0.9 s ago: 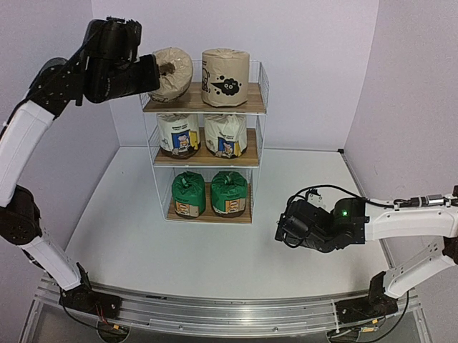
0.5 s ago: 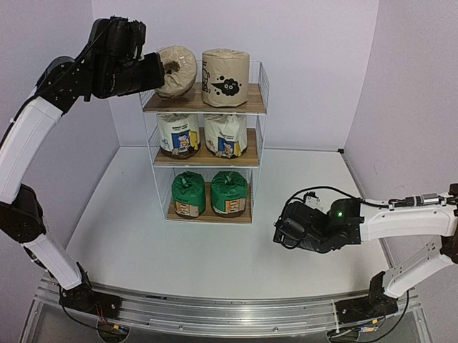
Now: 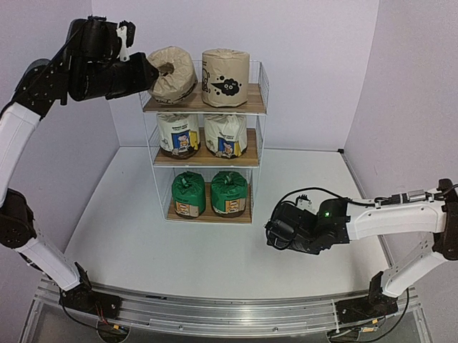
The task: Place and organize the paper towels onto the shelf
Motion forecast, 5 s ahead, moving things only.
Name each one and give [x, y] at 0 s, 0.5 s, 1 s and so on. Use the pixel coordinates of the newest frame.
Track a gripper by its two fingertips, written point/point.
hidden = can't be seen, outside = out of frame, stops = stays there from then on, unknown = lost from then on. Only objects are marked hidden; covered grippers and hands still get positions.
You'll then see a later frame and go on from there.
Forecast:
robot's left gripper: [150, 77]/[157, 75] [140, 79]/[147, 77] [144, 76]/[158, 72] [143, 66]/[165, 60] [138, 51]/[177, 42] [132, 50]/[168, 40] [212, 82]/[233, 83] [230, 94]/[256, 97] [233, 92]/[261, 97] [229, 104]/[254, 109] [144, 205]/[172, 202]
robot's right gripper: [273, 233]/[303, 240] [272, 235]/[302, 241] [272, 235]/[302, 242] [272, 235]/[302, 242] [272, 236]/[302, 243] [274, 229]/[305, 234] [278, 221]/[309, 226] [279, 227]/[310, 233] [281, 228]/[312, 235] [285, 226]/[315, 233] [309, 214]/[336, 224]

